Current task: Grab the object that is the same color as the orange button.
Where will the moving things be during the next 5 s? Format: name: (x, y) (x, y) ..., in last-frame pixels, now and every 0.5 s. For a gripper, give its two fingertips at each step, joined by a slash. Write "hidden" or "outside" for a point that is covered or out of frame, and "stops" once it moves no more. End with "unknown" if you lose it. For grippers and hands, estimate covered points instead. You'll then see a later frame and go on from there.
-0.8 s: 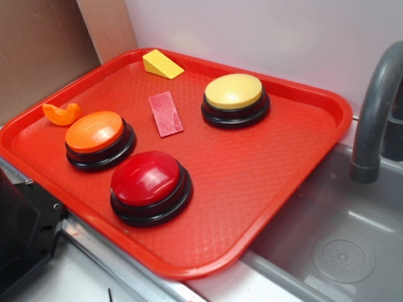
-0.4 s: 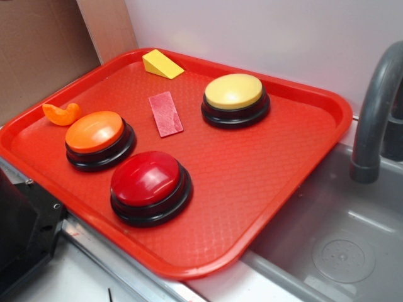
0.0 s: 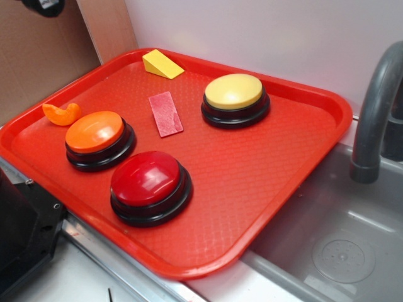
orange toy fruit slice: (62, 115) (62, 115) (62, 115) (62, 115) (62, 114) (62, 114) (62, 114) (53, 108) (39, 98) (25, 81) (19, 55)
robot's right gripper: outside/(57, 8) (43, 15)/(60, 32) (41, 39)/(49, 58) (51, 75)/(55, 99) (68, 92)/(69, 119) (75, 97)/(76, 123) (80, 101)/(80, 127) (80, 107)/(81, 120) (72, 104)/(74, 112) (43, 70)/(49, 76) (62, 39)/(71, 45)

